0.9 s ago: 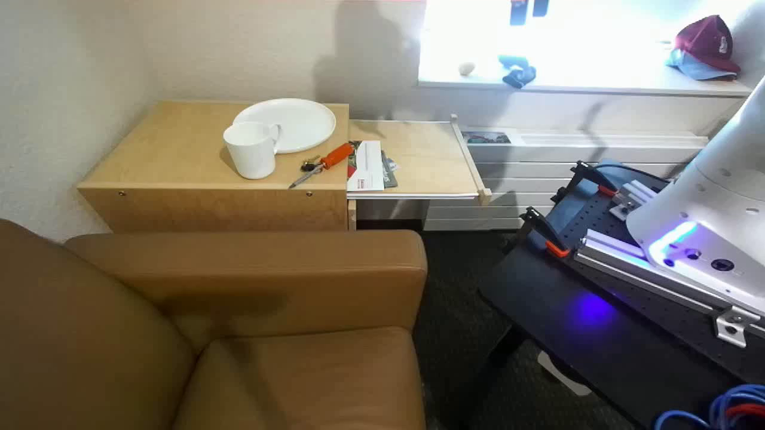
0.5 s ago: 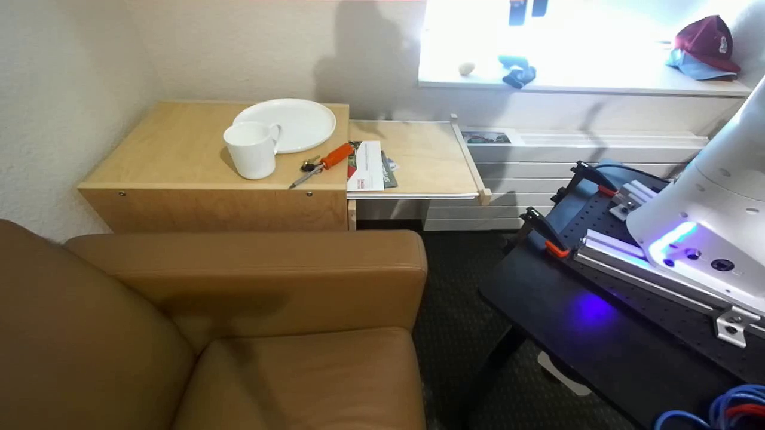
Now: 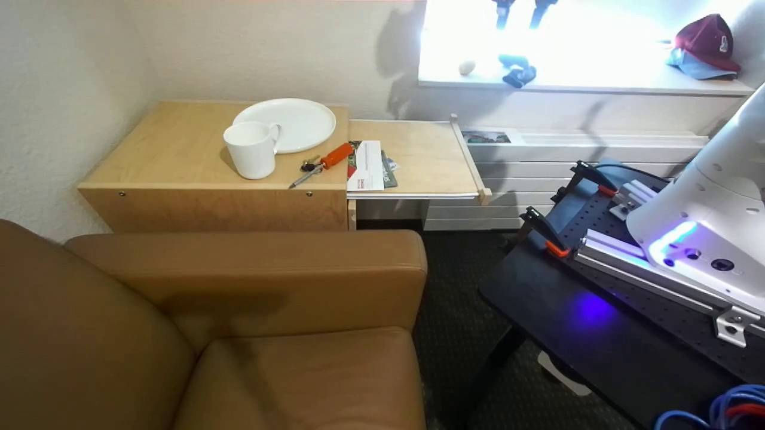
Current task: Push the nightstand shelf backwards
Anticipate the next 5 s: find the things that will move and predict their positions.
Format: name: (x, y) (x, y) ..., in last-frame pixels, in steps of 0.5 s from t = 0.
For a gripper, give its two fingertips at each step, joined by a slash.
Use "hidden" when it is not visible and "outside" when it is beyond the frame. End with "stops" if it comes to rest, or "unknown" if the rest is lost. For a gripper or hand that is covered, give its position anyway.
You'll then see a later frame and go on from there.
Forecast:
wooden pull-out shelf: (411, 159) (411, 159) (411, 159) (411, 159) (411, 159) (411, 159) (411, 159) (411, 159) (397, 159) (383, 159) (371, 159)
gripper: (530, 28)/(500, 29) (565, 74)/(532, 74) (560, 92)/(528, 96) (537, 130)/(506, 133) (529, 134)/(497, 137) (534, 155)/(503, 160) (534, 156)/(503, 160) (515, 154)/(486, 159) (498, 158)/(470, 164) (468, 153)/(443, 161) (470, 137)/(447, 150)

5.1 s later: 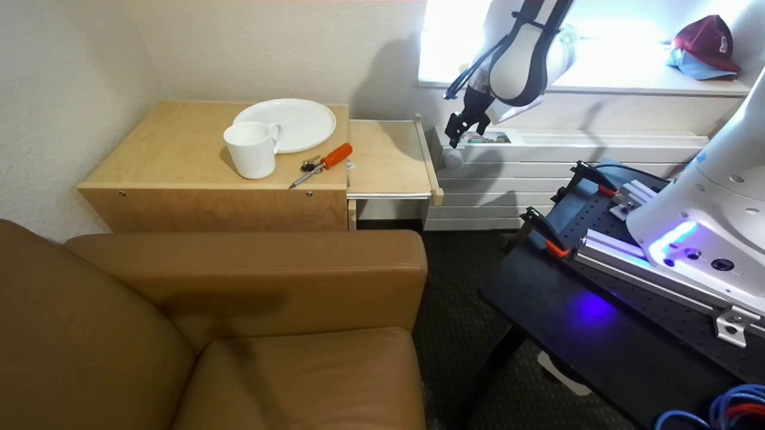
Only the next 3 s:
wooden pull-out shelf: (369, 159) (369, 159) (369, 159) (369, 159) (369, 159) (354, 159) (338, 159)
gripper: (477, 133)/(453, 145) (508, 120)/(482, 132) (496, 143)/(471, 154) (478, 153)/(454, 164) (477, 153)/(453, 165) (456, 164)/(431, 174) (436, 168)/(410, 176)

